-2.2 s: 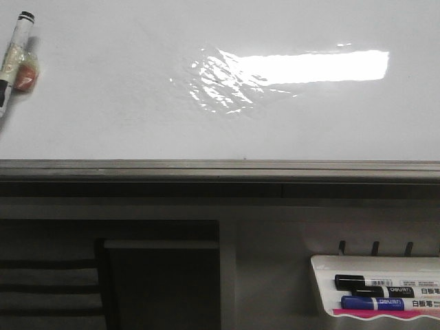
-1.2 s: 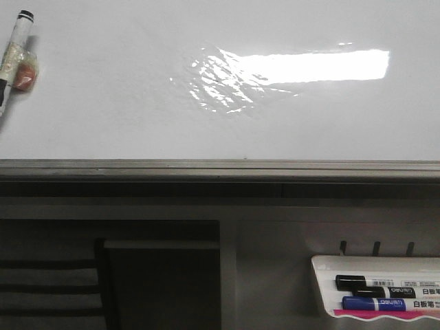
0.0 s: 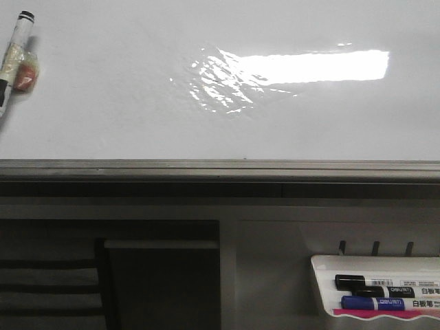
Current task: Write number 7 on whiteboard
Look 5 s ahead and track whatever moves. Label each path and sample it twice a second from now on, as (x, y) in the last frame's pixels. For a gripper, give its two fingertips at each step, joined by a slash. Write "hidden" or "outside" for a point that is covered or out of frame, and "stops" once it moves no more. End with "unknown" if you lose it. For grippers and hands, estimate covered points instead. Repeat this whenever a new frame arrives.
white marker with taped red magnet: (14, 69) (14, 69) (14, 69) (14, 69) (14, 69) (14, 69) (27, 77) (53, 94) (103, 108) (137, 112) (141, 110)
left gripper: outside outside outside outside (21, 98)/(0, 86) (19, 102)/(1, 89) (19, 113)/(8, 94) (26, 132)/(21, 104) (69, 152)/(67, 114) (97, 163)/(97, 117) (100, 160)/(100, 114)
right gripper: outside outside outside outside outside outside outside (438, 36)/(439, 48) (336, 57)/(363, 68) (154, 86)/(193, 79) (151, 116)/(183, 99)

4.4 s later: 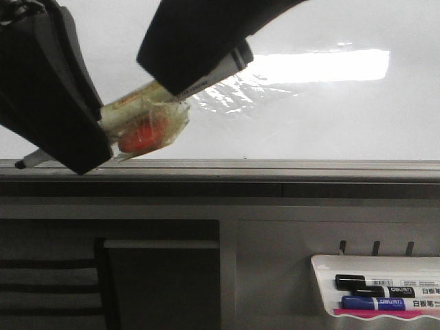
white marker with taped red magnet: (136, 113) (141, 110) (145, 109) (195, 86) (311, 27) (276, 44) (265, 53) (287, 52) (275, 90) (249, 41) (253, 31)
left gripper: (96, 164)/(96, 118) (100, 159)/(100, 113) (96, 157)/(99, 112) (68, 126)/(80, 88) (0, 79)/(0, 55) outside outside outside outside (84, 62)/(87, 16) (196, 109)/(187, 49)
right gripper: (155, 78)/(196, 74) (149, 117)/(182, 100) (160, 112)/(188, 97) (208, 91)/(232, 78) (321, 28)/(341, 25) (282, 44)/(301, 42) (269, 52)/(286, 51) (293, 48)/(311, 48) (281, 89)/(300, 87) (265, 47)/(282, 34) (278, 38)/(290, 18)

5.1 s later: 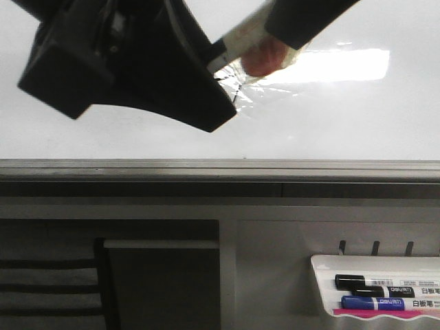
white marker with taped red magnet: (256, 32) (259, 38) (263, 41) (214, 34) (68, 43) (0, 59) (1, 76) stops
left gripper: (223, 121)/(212, 56) (220, 96)/(217, 59) (220, 96)/(221, 65) (178, 84)/(179, 53) outside outside (1, 115)/(8, 68) outside outside outside outside
right gripper: (282, 39)/(292, 17) (287, 45)/(296, 21) (290, 48)/(287, 10) (327, 26)/(323, 2) outside outside (433, 8)/(439, 3) outside outside outside outside

